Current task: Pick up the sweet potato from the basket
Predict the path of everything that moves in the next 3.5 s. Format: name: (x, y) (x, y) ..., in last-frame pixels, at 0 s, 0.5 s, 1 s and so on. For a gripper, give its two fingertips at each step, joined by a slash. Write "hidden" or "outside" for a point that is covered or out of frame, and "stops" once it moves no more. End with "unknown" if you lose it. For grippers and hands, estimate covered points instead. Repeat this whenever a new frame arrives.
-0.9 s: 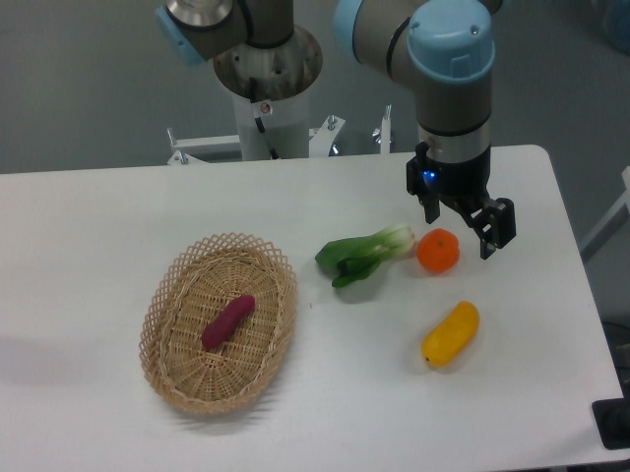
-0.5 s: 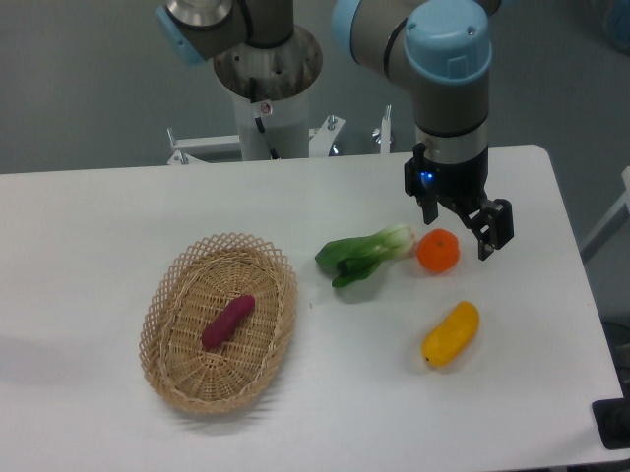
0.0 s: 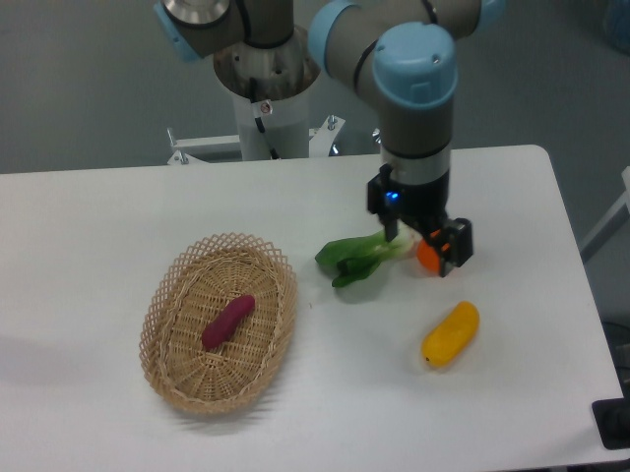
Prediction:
purple sweet potato: (227, 322) (227, 322) (227, 322) (227, 322) (228, 322) (243, 321) (310, 314) (362, 309)
gripper: (445, 272)/(395, 239) (353, 306)/(299, 283) (271, 317)/(227, 291) (243, 322)/(205, 293) (234, 326)/(218, 313) (231, 327)/(225, 321) (279, 329)/(271, 323) (394, 303)/(386, 296)

